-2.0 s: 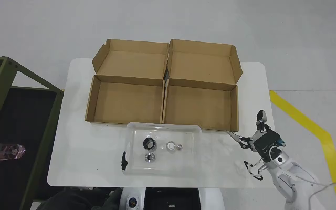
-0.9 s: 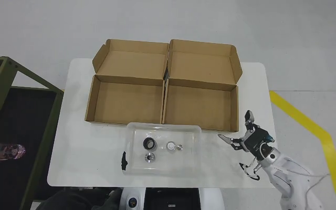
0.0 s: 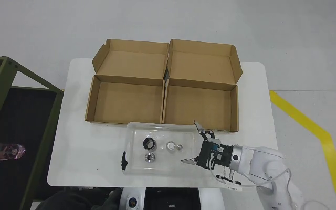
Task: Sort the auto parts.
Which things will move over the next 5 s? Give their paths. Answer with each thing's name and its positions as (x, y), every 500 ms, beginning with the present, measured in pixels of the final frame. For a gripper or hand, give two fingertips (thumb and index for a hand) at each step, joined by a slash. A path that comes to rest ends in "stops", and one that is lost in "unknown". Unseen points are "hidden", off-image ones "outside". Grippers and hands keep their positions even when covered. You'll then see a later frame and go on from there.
white plastic bottle: (171, 146) (171, 146) (171, 146) (170, 147) (167, 148) (165, 143) (171, 127) (174, 114) (176, 104) (178, 93) (178, 92)
robot's right gripper: (181, 164)/(192, 124) (169, 170)/(175, 131) (166, 169)/(171, 132) (165, 159)/(168, 136) (162, 153)/(163, 144) (159, 149)/(160, 139) (164, 132)/(167, 121) (173, 109)/(177, 100) (175, 94)/(179, 88) (173, 93)/(177, 87) (171, 96)/(179, 86)

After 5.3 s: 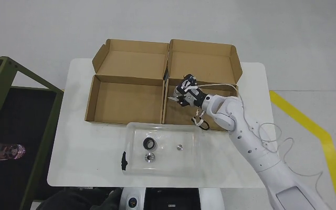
small silver-topped part: (180, 148) (180, 148) hidden hidden (180, 148) (180, 148) (179, 148) (173, 148) (166, 144) (166, 134) (173, 118)
robot's right gripper: (168, 100)/(184, 79) (168, 115)/(185, 82) (167, 150)/(175, 109) (170, 167)/(172, 129) (174, 168)/(175, 132) (177, 166)/(178, 132) (177, 155)/(177, 140) (172, 150)/(172, 146) (163, 150)/(163, 145) (162, 138)/(163, 133) (171, 119)/(173, 114)

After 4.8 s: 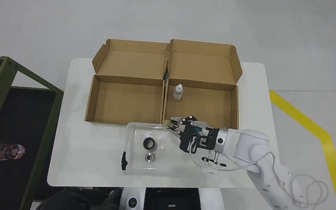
small silver-topped part: (170, 124) (177, 109) hidden hidden hidden hidden hidden hidden (190, 101) stops
robot's right gripper: (167, 127)/(169, 122) (175, 112)/(177, 107) (181, 106)/(183, 102) (185, 102)/(186, 99) (187, 104)/(189, 100) (184, 109)/(190, 94) (181, 110)/(191, 88) (169, 134)/(177, 105) (150, 160)/(152, 130) (143, 162)/(144, 136) (144, 157)/(146, 132)

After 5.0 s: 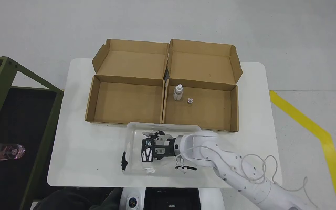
black cylindrical sleeve: (150, 144) (150, 144) (150, 144) (146, 143) (142, 142) (140, 135) (139, 121) (140, 107) hidden hidden hidden
white handheld controller: hidden hidden hidden hidden hidden hidden hidden (26, 209) (36, 205) (45, 201) (45, 201)
human hand: outside outside outside outside outside outside outside outside (24, 209)/(50, 201) (31, 203)/(56, 196) (32, 202)/(56, 195)
robot's right gripper: (144, 157)/(146, 132) (146, 153)/(148, 130) (146, 153)/(148, 132) (142, 152)/(143, 137) (139, 151)/(140, 135) (137, 147)/(138, 130) (135, 131)/(138, 114) (135, 115)/(139, 100) (139, 105)/(143, 92) (143, 98)/(148, 86) (144, 99)/(149, 87)

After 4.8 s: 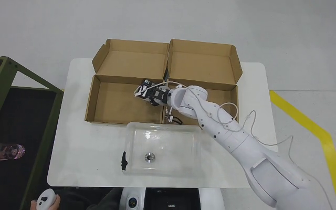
silver metal bushing: (150, 157) (150, 157) (150, 157) (150, 157) (150, 157) (150, 157) (150, 157) (150, 157) (149, 157) (146, 156) (143, 151)
white handheld controller: (46, 200) (44, 202) (25, 208) hidden hidden hidden hidden hidden hidden hidden hidden
robot's right gripper: (144, 98)/(149, 87) (143, 102)/(151, 81) (134, 112)/(144, 79) (134, 133)/(141, 95) (141, 151)/(145, 111) (148, 165)/(148, 126) (147, 167)/(146, 134) (149, 169)/(147, 137) (149, 169)/(146, 141) (145, 160)/(144, 150) (140, 156)/(139, 145)

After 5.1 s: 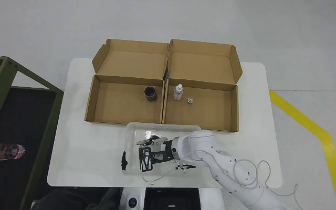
silver metal bushing: (143, 150) (142, 142) (140, 126) (139, 113) hidden hidden hidden hidden hidden hidden (148, 109)
robot's right gripper: (140, 155)/(139, 144) (138, 148)/(137, 136) (135, 132)/(135, 120) (133, 116)/(134, 105) (138, 113)/(140, 103) (141, 113)/(143, 103) (143, 113)/(144, 104) (141, 115)/(144, 101) (134, 111)/(136, 96) (150, 118)/(154, 102) (180, 121)/(187, 104)

